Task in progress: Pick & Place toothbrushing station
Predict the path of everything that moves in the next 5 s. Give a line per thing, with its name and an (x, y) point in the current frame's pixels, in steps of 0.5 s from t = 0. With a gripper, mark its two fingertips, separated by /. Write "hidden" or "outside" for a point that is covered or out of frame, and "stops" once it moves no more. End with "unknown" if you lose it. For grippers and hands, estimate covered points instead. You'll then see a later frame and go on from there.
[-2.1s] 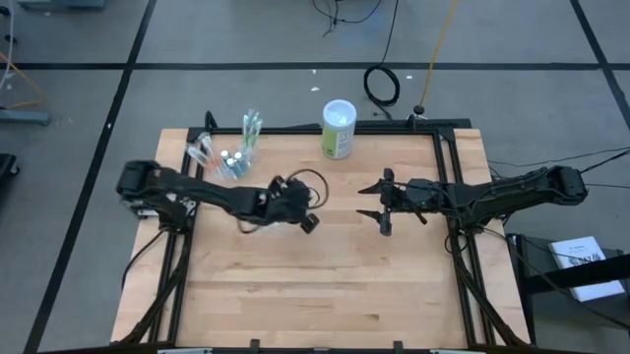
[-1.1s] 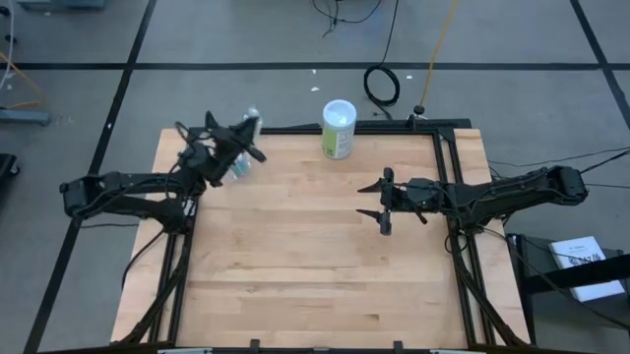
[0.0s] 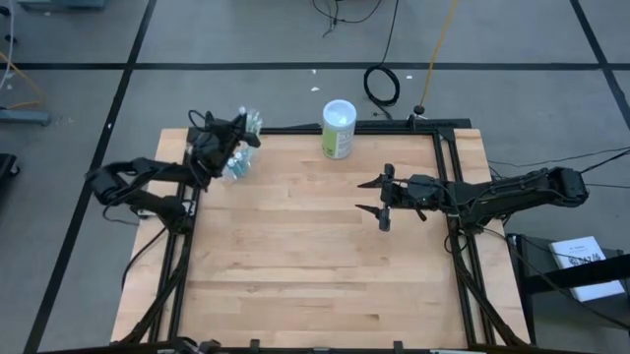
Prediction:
robot's left gripper: (246, 114)/(246, 114) (249, 120)/(250, 120) (248, 121)/(254, 122) (245, 122)/(260, 126) (237, 127)/(251, 132) (248, 162)/(252, 178) (241, 186)/(241, 206) (243, 194)/(243, 214) stops
robot's right gripper: (356, 203)/(358, 187) (356, 203)/(358, 187) (356, 203)/(358, 187) (356, 203)/(358, 187) (356, 203)/(358, 187) (367, 199)/(369, 183) (384, 203)/(385, 188) (398, 213)/(396, 197) (406, 213)/(403, 197) (400, 217)/(397, 201) (398, 219)/(396, 203)

